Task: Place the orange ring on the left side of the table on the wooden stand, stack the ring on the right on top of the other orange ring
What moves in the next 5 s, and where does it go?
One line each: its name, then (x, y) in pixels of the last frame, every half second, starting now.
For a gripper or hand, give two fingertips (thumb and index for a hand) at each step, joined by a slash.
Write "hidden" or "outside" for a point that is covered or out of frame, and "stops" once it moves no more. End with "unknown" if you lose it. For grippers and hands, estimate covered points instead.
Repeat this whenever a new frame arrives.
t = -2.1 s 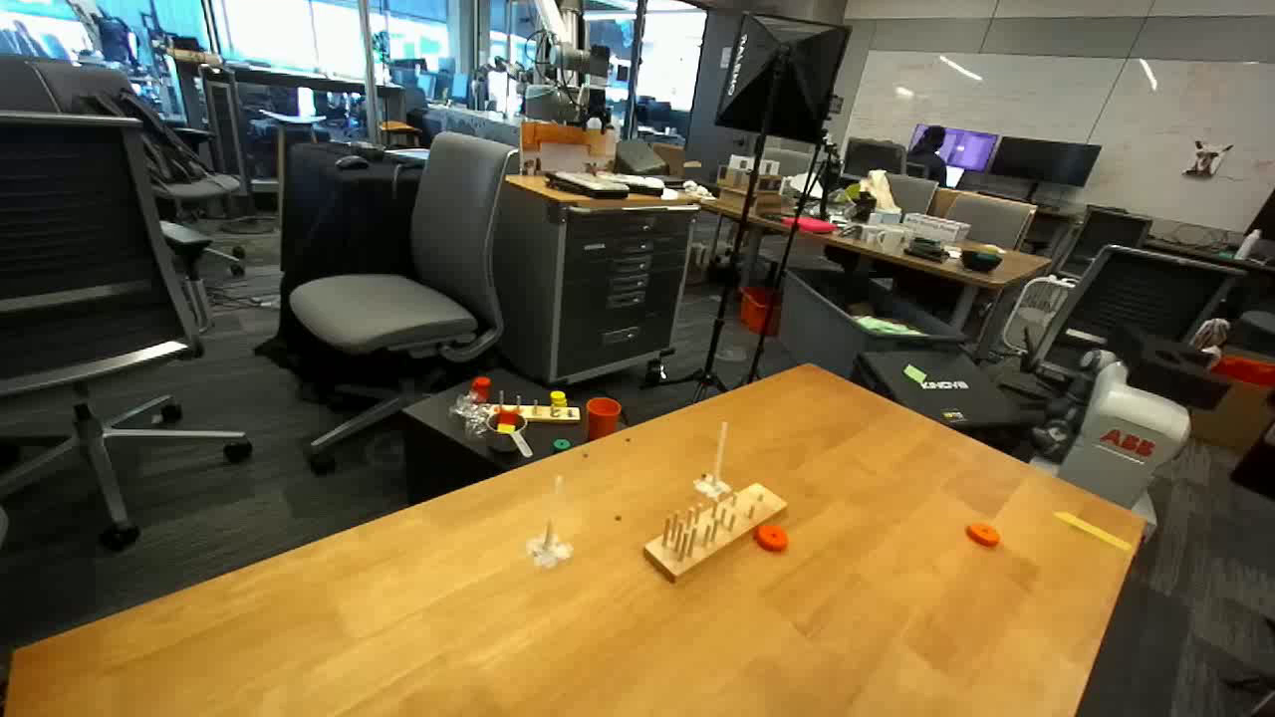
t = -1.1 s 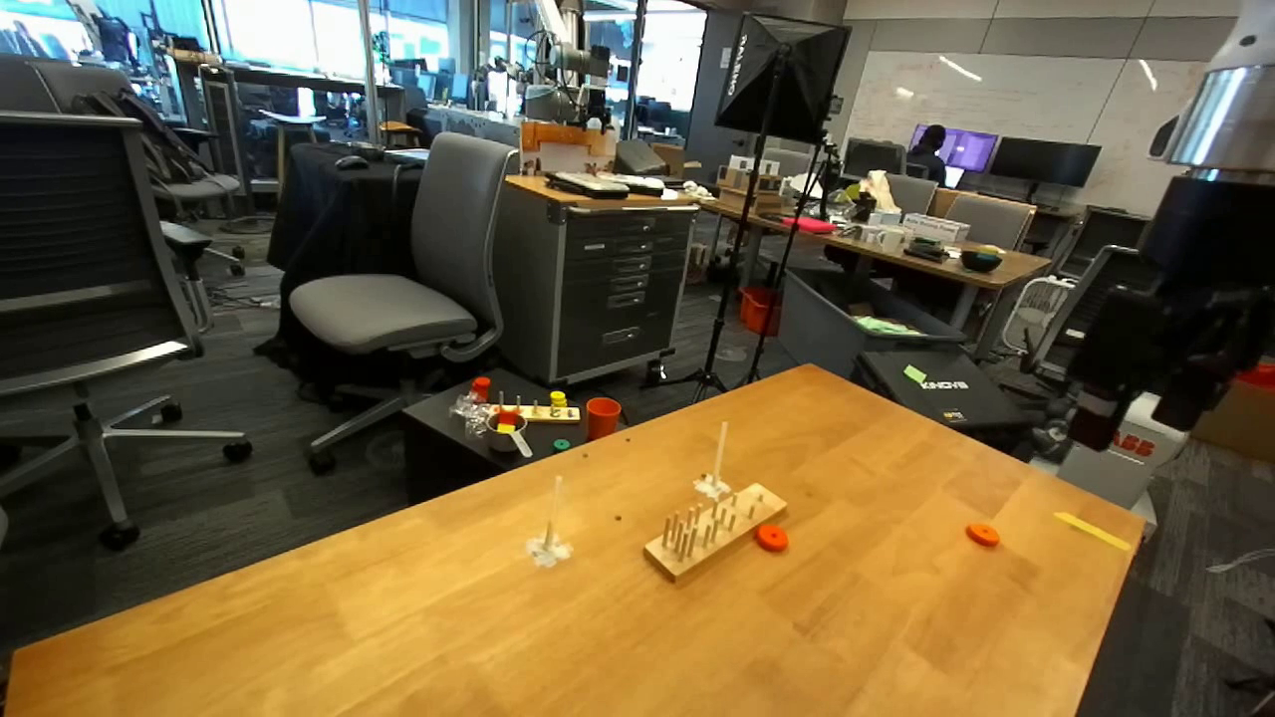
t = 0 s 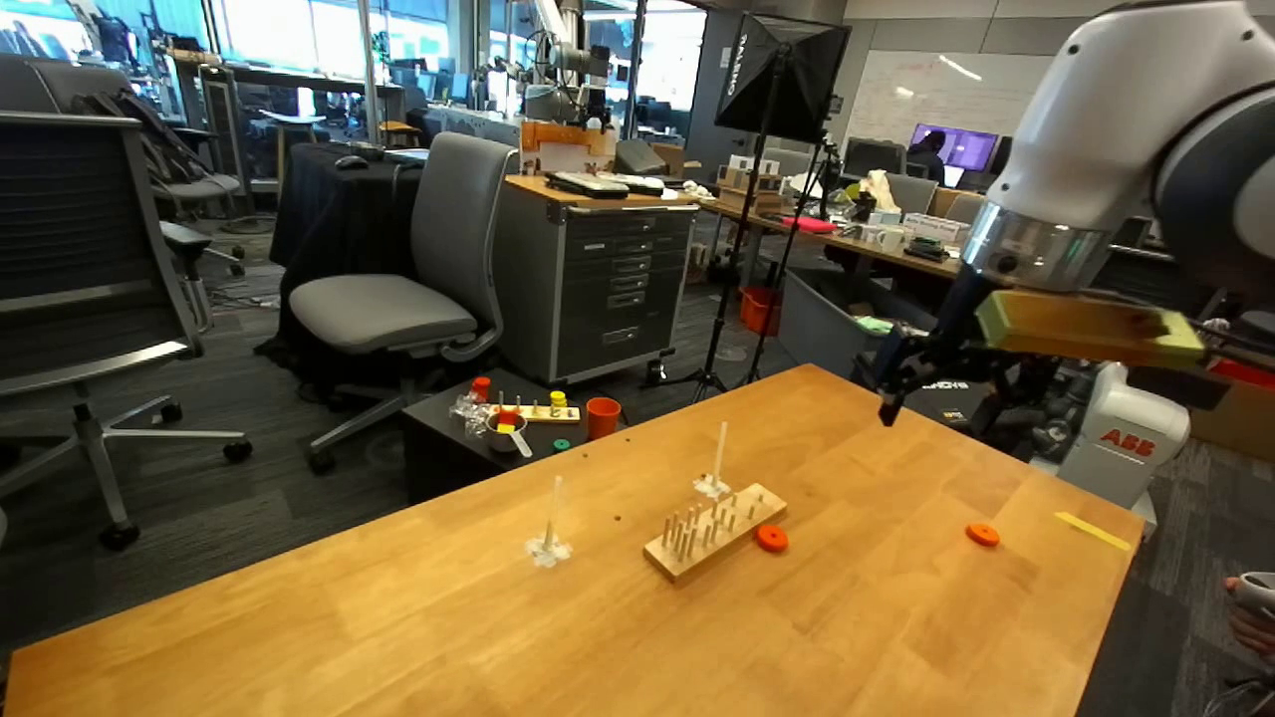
white VR controller: (1259, 594) (1252, 579) (1267, 551) (1270, 547) (1269, 552) hidden (1265, 554) (1244, 576) stops
human hand: (1227, 582)/(1233, 613) (1205, 572)/(1222, 604) (1242, 548)/(1254, 579) (1246, 543)/(1259, 574) (1244, 543)/(1258, 576) (1262, 527)/(1263, 561) (1241, 538)/(1235, 572) (1204, 555)/(1198, 590) (1189, 564)/(1181, 597) (1192, 565)/(1185, 599) (1205, 560)/(1207, 594)
gripper: (970, 430)/(886, 421) (903, 491)/(821, 486) (900, 492)/(818, 493) (898, 494)/(826, 513) (897, 503)/(836, 539) (888, 503)/(826, 535) (868, 506)/(803, 527) (850, 512)/(789, 534) (815, 522)/(756, 545) (788, 526)/(732, 549) (773, 532)/(742, 543)

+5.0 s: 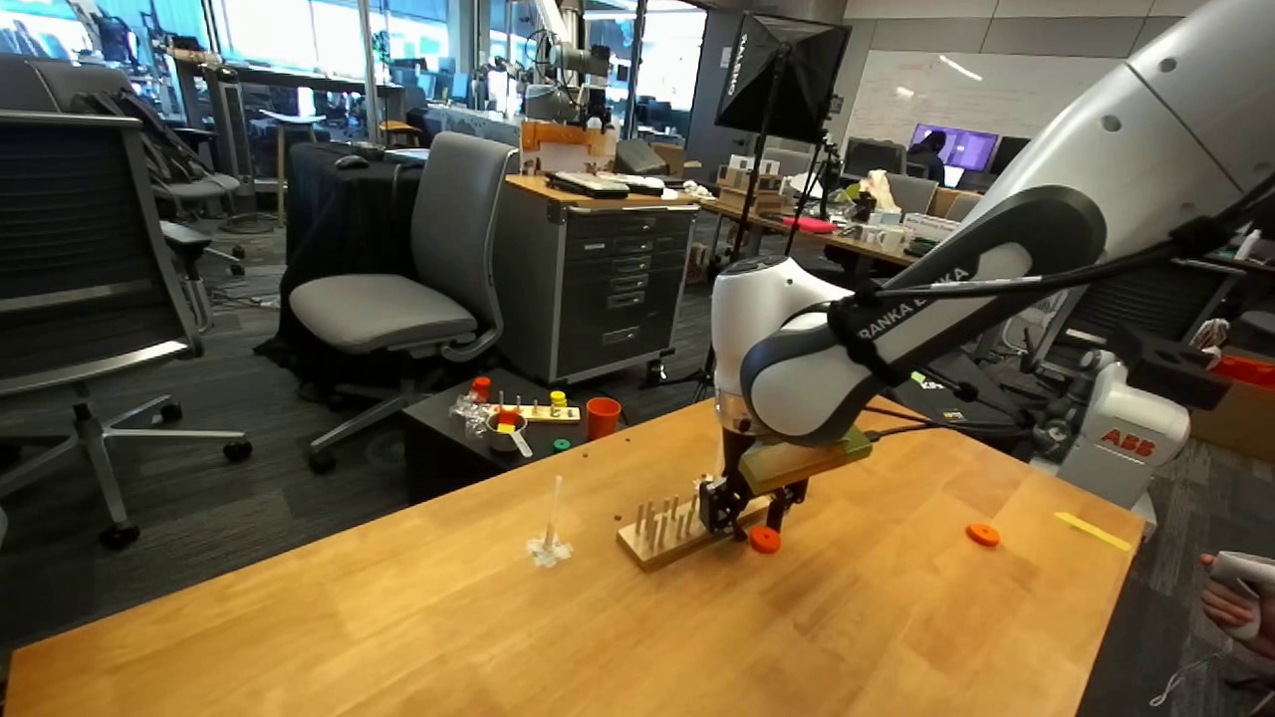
orange ring: (765, 540) (765, 540) (765, 540) (765, 540) (765, 540) (765, 540) (769, 540) (770, 514) (762, 483) (749, 482) (734, 489)
white VR controller: (1243, 584) (1256, 567) (1259, 571) (1257, 575) (1259, 578) (1263, 569) (1261, 554) (1257, 528) (1241, 525) (1211, 534) (1194, 535)
human hand: (1205, 560)/(1207, 594) (1226, 550)/(1230, 583) (1229, 559)/(1233, 591) (1228, 561)/(1232, 595) (1231, 564)/(1235, 597) (1243, 559)/(1243, 588) (1241, 544)/(1239, 572) (1236, 513)/(1229, 540) (1212, 501)/(1204, 527) (1173, 513)/(1168, 539) (1151, 526)/(1153, 547)
gripper: (773, 532)/(742, 543) (788, 528)/(727, 545) (788, 531)/(725, 545) (795, 533)/(732, 547) (798, 534)/(735, 545) (792, 536)/(746, 543) (783, 539)/(756, 542) (788, 514)/(761, 516) (775, 480)/(748, 481) (766, 483)/(738, 484) (745, 489)/(717, 490)

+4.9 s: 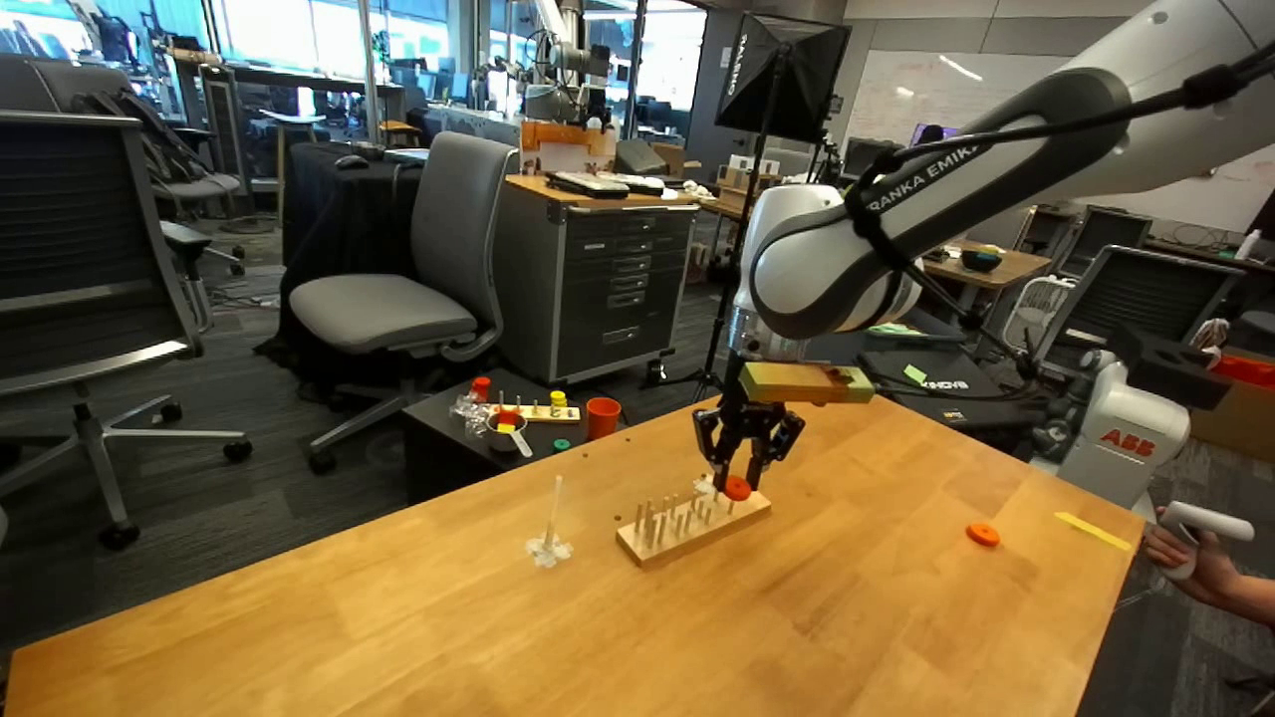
white VR controller: (1193, 534) (1196, 540) (1199, 546) (1199, 549) (1200, 551) (1220, 511) (1243, 458) hidden hidden hidden hidden
human hand: (1150, 526)/(1151, 546) (1155, 526)/(1156, 549) (1159, 526)/(1160, 552) (1159, 529)/(1161, 555) (1156, 527)/(1161, 557) (1180, 487)/(1181, 519) (1213, 438)/(1205, 468) outside outside outside outside
gripper: (750, 488)/(722, 489) (740, 491)/(712, 492) (742, 497)/(714, 498) (744, 498)/(716, 499) (751, 501)/(723, 502) (759, 509)/(722, 510) (759, 441)/(696, 440) (846, 395)/(781, 395) (1021, 468)/(944, 473) (1062, 490)/(982, 494) (1042, 503)/(964, 503)

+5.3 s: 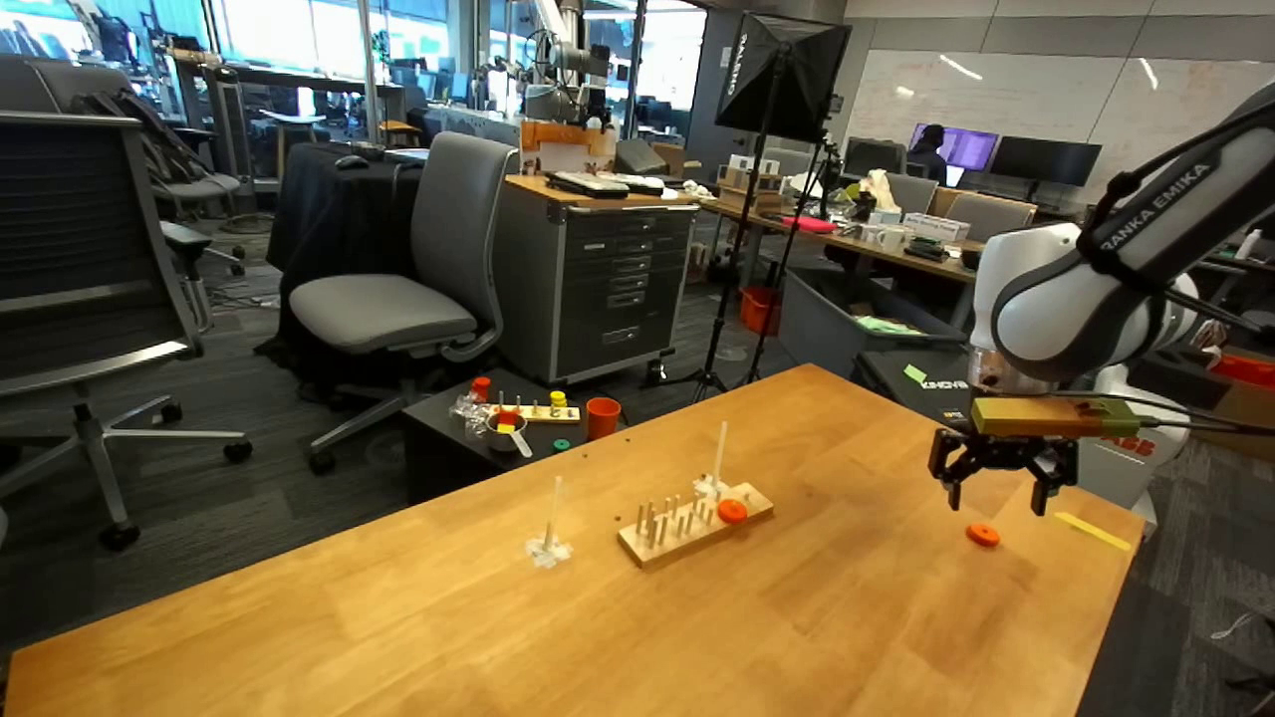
orange ring: (982, 534) (982, 534) (982, 534) (982, 534) (982, 534) (982, 534) (982, 534) (988, 534) (984, 533) (954, 526) (894, 506)
gripper: (1035, 511)/(958, 508) (1054, 531)/(976, 521) (1026, 525)/(953, 507) (1009, 545)/(937, 525) (1009, 547)/(937, 525) (1013, 551)/(941, 529) (1016, 558)/(952, 536) (1004, 550)/(971, 538) (1004, 550)/(971, 539) (968, 543)/(936, 532) (899, 519)/(869, 508)

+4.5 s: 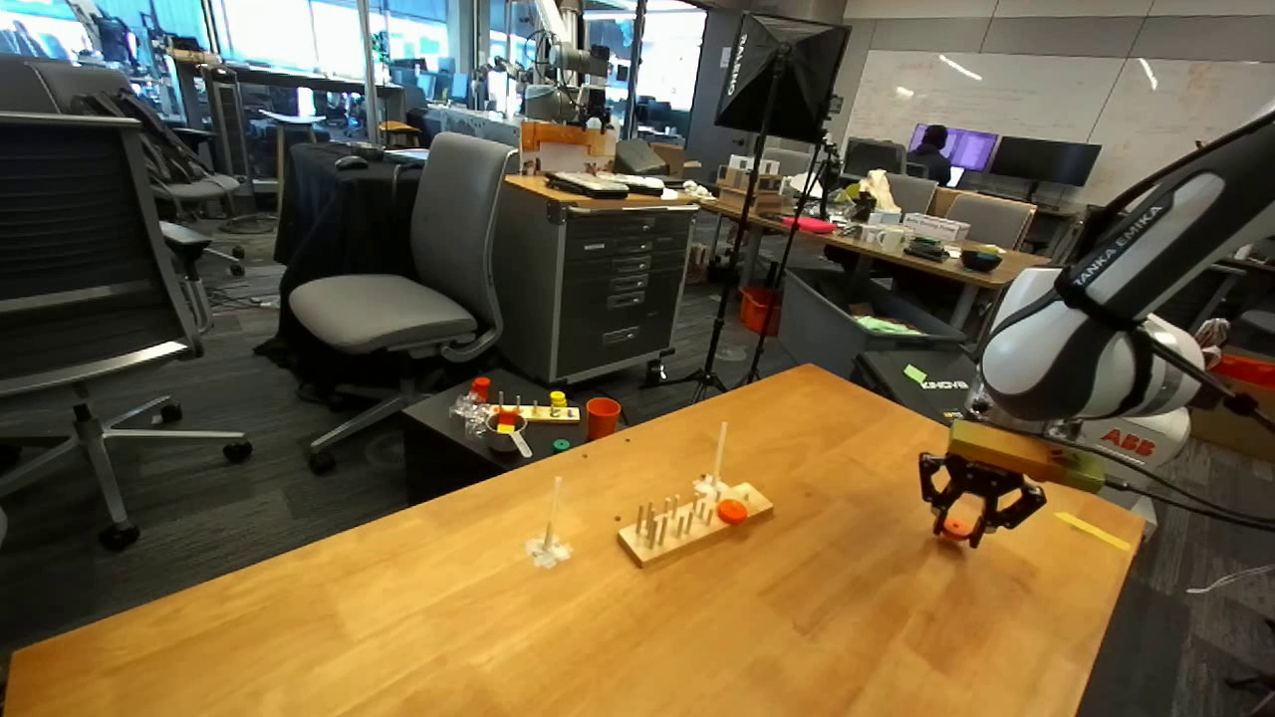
orange ring: (958, 528) (898, 507) (837, 487) (796, 491) (760, 504) (744, 502) (731, 497) stops
white VR controller: hidden hidden (1253, 476) (1244, 481) (1229, 478) (1228, 479) (1229, 480) (1230, 487) (1233, 495) (1240, 502) (1243, 501)
human hand: outside outside (1243, 446)/(1229, 466) (1229, 450)/(1213, 473) (1208, 447)/(1194, 469) (1205, 449)/(1192, 471) (1205, 452)/(1193, 474) (1206, 460)/(1194, 481) (1211, 467)/(1197, 489) (1220, 472)/(1207, 495) (1226, 470)/(1212, 491)
gripper: (971, 544)/(939, 533) (904, 521)/(873, 511) (846, 499)/(816, 489) (809, 508)/(779, 498) (774, 522)/(744, 512) (751, 517)/(722, 507) stops

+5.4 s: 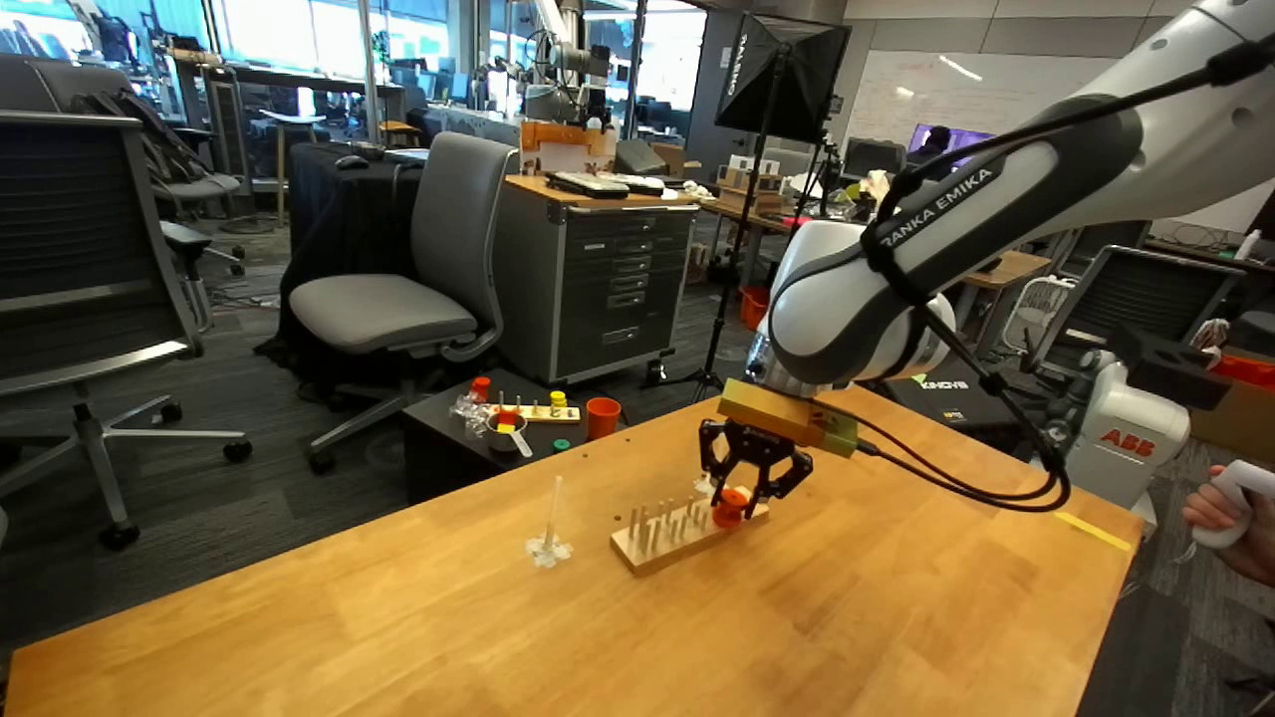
white VR controller: (1235, 498) (1236, 478) (1238, 460) (1247, 455) (1251, 456) (1244, 473) (1238, 473) (1233, 467) (1225, 466) stops
human hand: (1215, 468)/(1201, 490) (1217, 449)/(1203, 470) (1221, 431)/(1207, 452) (1231, 426)/(1217, 447) (1236, 427)/(1222, 448) (1223, 443)/(1211, 463) (1217, 444)/(1205, 464) (1214, 439)/(1202, 458) (1201, 438)/(1189, 458) stops

